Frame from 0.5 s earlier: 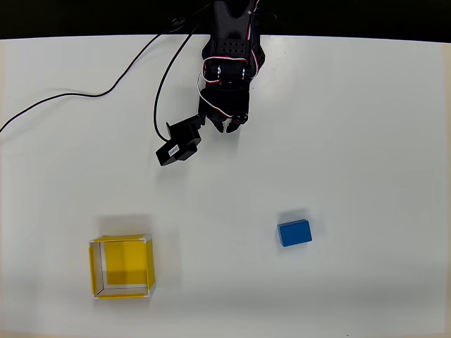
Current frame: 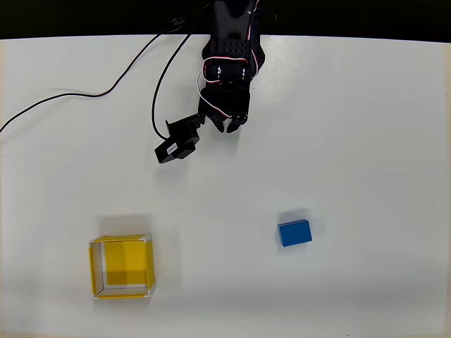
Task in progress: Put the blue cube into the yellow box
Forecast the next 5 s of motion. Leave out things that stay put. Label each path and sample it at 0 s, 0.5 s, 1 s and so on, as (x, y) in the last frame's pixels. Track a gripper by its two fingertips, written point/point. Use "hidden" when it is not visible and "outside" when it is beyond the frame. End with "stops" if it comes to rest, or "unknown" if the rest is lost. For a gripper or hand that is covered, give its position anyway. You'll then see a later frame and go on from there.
blue cube: (295, 233) (295, 233) (295, 233) (295, 233) (295, 233) (295, 233) (295, 234) (294, 235) (266, 249) (220, 270) (164, 284)
gripper: (223, 131)/(223, 131) (225, 155)/(245, 161) (230, 205)/(257, 231) (257, 225)/(273, 273) (287, 217)/(303, 264) (289, 222)/(304, 267) (291, 223)/(304, 254) (290, 224)/(300, 243) (283, 230)/(294, 245) (251, 263)/(265, 277) (154, 280)/(169, 294)

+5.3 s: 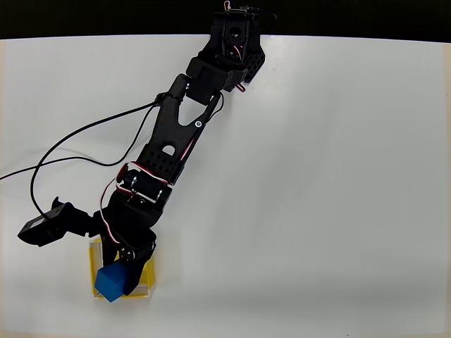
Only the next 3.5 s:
blue cube: (116, 280) (109, 271) (129, 271) (137, 270) stops
gripper: (107, 278)/(121, 293) (101, 268)/(113, 282) (100, 272)/(115, 289) (106, 267)/(123, 285) (182, 227)/(186, 228) (217, 174)/(217, 174) (219, 140)/(219, 140) (221, 131)/(221, 131)

